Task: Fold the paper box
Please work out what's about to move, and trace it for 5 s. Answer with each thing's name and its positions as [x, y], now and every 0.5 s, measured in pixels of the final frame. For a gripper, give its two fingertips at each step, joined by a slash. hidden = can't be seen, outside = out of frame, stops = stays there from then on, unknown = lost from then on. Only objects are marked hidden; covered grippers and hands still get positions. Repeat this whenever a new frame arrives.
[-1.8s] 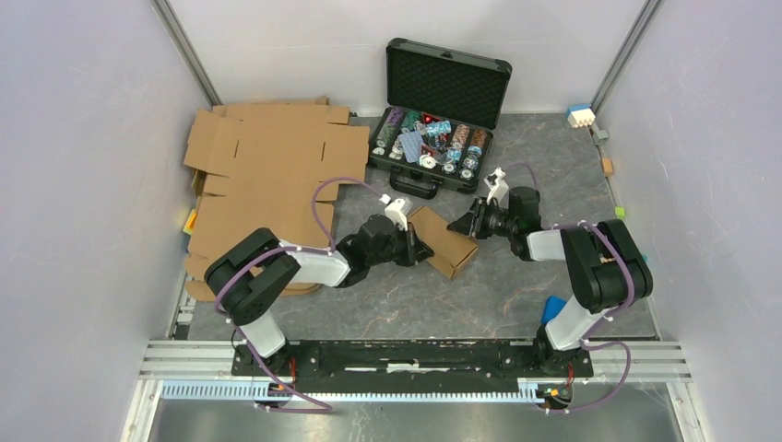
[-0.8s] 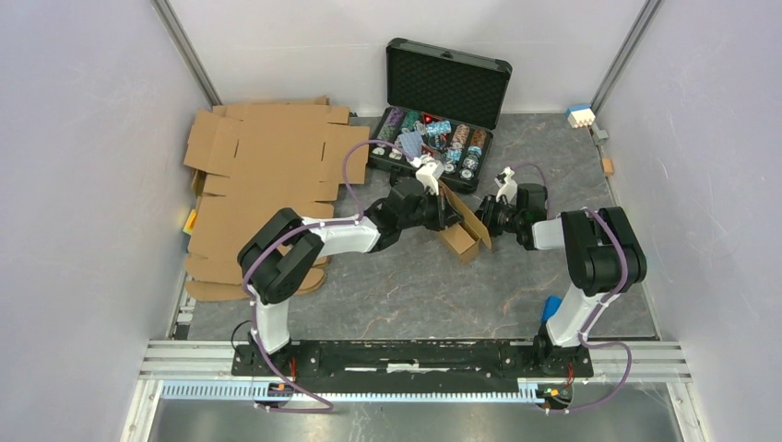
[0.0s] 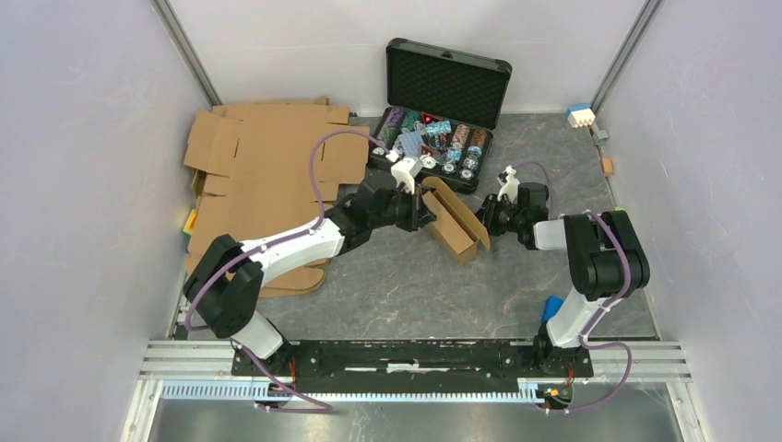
brown cardboard box: [455, 220] [449, 223] [445, 228] [441, 227] [441, 227] [441, 228] [441, 228] [441, 229] [449, 231] stops
robot's left gripper: [435, 217]/[435, 217] [433, 241]/[433, 241] [433, 246]/[433, 246] [423, 242]/[425, 243] [412, 231]/[423, 233] [419, 228]/[428, 229] [426, 226]/[431, 227] [429, 226]/[434, 227] [433, 227]/[438, 228] [435, 229]/[440, 229] [439, 231]/[444, 231]
robot's right gripper: [464, 223]/[468, 224] [452, 227]/[457, 226] [446, 233]/[450, 231] [454, 237]/[459, 235] [457, 235]/[466, 232] [451, 222]/[468, 219] [448, 224]/[467, 223] [454, 219]/[475, 218] [447, 218]/[468, 213] [436, 237]/[461, 225] [436, 254]/[463, 239]

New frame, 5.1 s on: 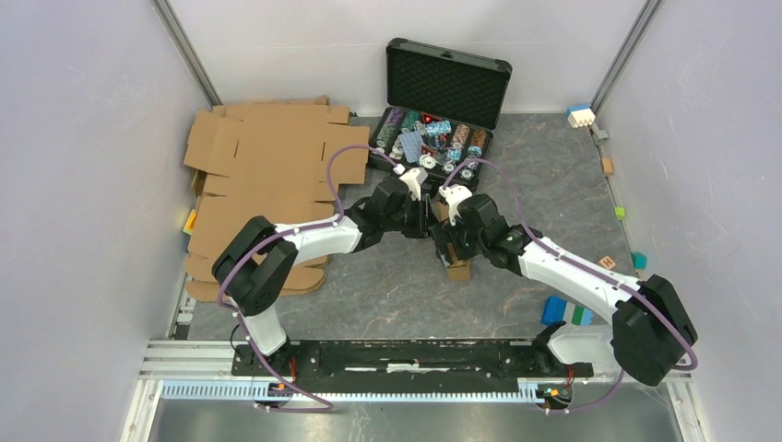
brown cardboard box: [451, 236] [448, 236] [427, 251] [414, 261] [419, 258] stops
robot's left gripper: [439, 230]/[444, 231] [400, 224]/[408, 224] [370, 244]/[386, 244] [369, 243]/[384, 241] [378, 238]/[389, 237] stops
robot's right gripper: [439, 253]/[464, 239] [440, 250]/[456, 238] [421, 271]/[429, 256] [421, 279]/[428, 260] [423, 277]/[437, 250] [420, 257]/[438, 231] [418, 234]/[441, 208] [403, 264]/[420, 234] [416, 266]/[431, 241] [413, 257]/[430, 231] [418, 257]/[432, 236]

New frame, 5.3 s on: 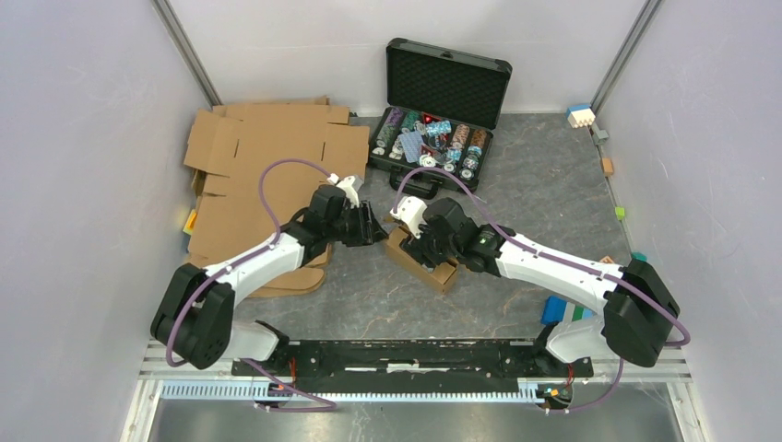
robot's left gripper: [375, 237]/[387, 236] [375, 220]/[389, 221] [384, 212]/[396, 214] [386, 215]/[397, 218] [386, 214]/[399, 220] [393, 221]/[393, 221] [391, 223]/[391, 223] [387, 225]/[387, 225] [387, 227]/[387, 227] [385, 233]/[385, 233] [383, 236]/[383, 236]

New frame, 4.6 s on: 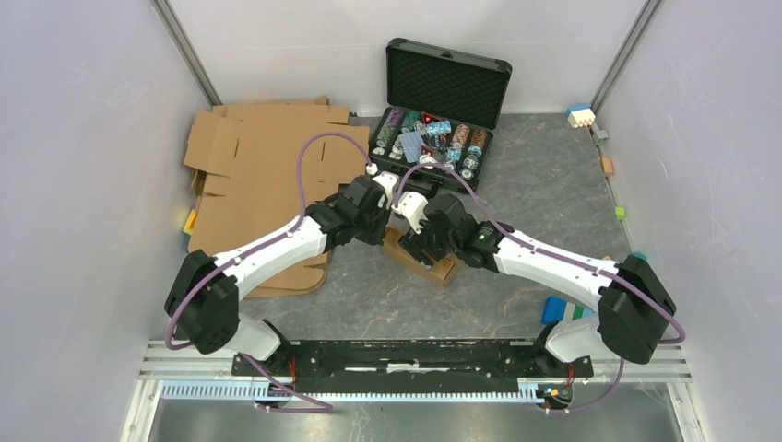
robot's left gripper: [384, 235]/[384, 235] [384, 236]/[384, 236] [385, 237]/[385, 237] [388, 239]/[388, 239] [386, 245]/[387, 246] [373, 244]/[393, 250] [374, 249]/[398, 255] stops
robot's right gripper: [416, 254]/[433, 230] [423, 258]/[444, 230] [454, 263]/[475, 246] [462, 258]/[466, 255] [464, 255]/[464, 255] [464, 255]/[465, 255] [463, 253]/[463, 253] [456, 248]/[457, 247] [453, 251]/[460, 245] [458, 251]/[465, 246] [460, 250]/[460, 250]

